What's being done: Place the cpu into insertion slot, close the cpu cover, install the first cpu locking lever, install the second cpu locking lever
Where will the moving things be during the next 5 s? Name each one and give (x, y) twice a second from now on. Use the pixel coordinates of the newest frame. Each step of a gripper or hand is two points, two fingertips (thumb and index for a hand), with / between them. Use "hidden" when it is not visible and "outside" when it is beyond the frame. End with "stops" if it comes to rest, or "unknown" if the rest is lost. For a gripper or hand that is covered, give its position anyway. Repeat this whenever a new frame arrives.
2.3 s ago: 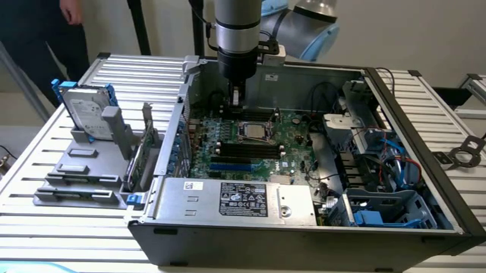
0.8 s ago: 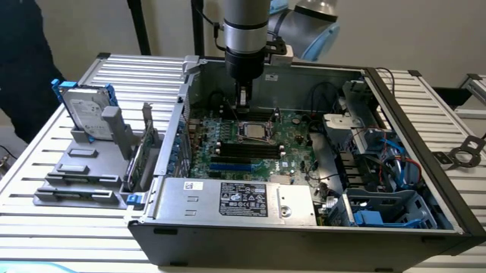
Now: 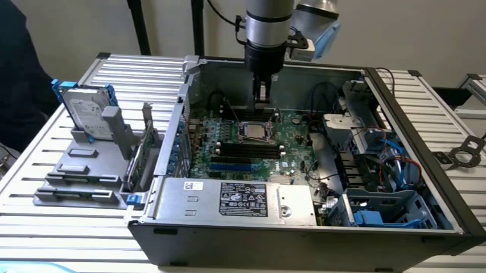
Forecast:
gripper: (259, 115)/(259, 115) (270, 111)/(270, 111) (280, 110)/(279, 109) (287, 110)/(287, 110) (288, 112)/(288, 112) (288, 114)/(288, 114) (287, 117)/(287, 116) (282, 117)/(282, 116) (278, 117)/(278, 117) (275, 117)/(274, 117) (270, 118)/(270, 118)

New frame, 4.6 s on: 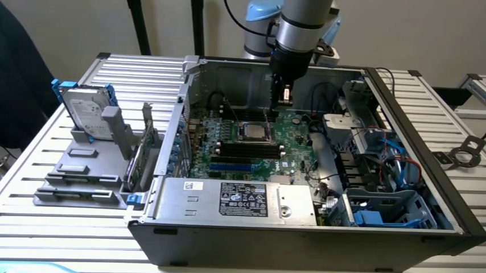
metal CPU locking lever: (267, 123) (265, 123) (263, 123) (261, 124) (259, 125) (258, 125) stops
gripper: (274, 118)/(274, 117) (269, 119)/(269, 118) (264, 120)/(264, 119) (257, 120)/(257, 120) (250, 120)/(250, 119) (249, 121)/(249, 120) (248, 122)/(248, 121) (247, 123)/(247, 122) (246, 123)/(246, 123) stops

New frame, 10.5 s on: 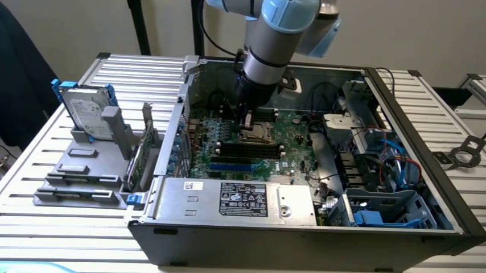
human hand: outside outside outside outside outside (66, 55)/(74, 58) (60, 57)/(67, 59) (56, 63)/(63, 67) (57, 68)/(65, 74) (64, 54)/(72, 60) (64, 48)/(72, 54)
gripper: (238, 133)/(238, 133) (234, 133)/(234, 133) (230, 131)/(230, 131) (228, 130)/(228, 130) (228, 130)/(228, 130) (228, 130)/(228, 130) (227, 129)/(227, 129) (226, 125)/(226, 125) (225, 123)/(225, 123) stops

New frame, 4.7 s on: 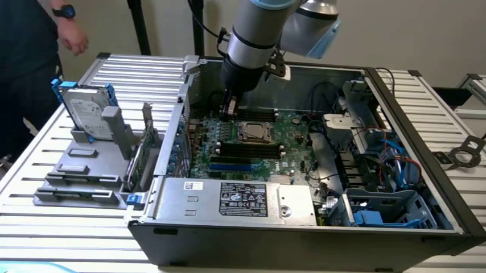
human hand: (67, 49)/(75, 55) (62, 48)/(69, 53) (58, 47)/(64, 52) (58, 49)/(64, 54) (58, 51)/(64, 56) (58, 53)/(63, 58) (58, 55)/(63, 60) (55, 59)/(60, 64) (51, 63)/(57, 69) (48, 67)/(55, 74) (43, 72)/(50, 79)
gripper: (226, 122)/(226, 121) (226, 121)/(227, 120) (227, 120)/(227, 120) (227, 120)/(228, 119) (226, 119)/(226, 119) (226, 118)/(226, 118) (226, 115)/(226, 115) (225, 113)/(226, 113) (221, 112)/(221, 112) stops

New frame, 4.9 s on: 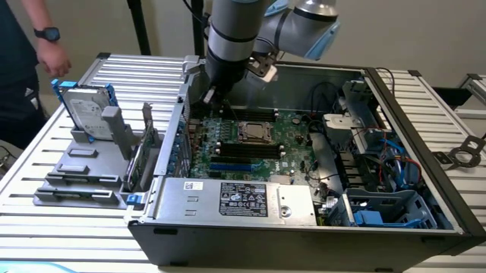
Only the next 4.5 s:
human hand: (46, 71)/(52, 77) (36, 76)/(44, 83) outside outside outside outside outside outside outside outside

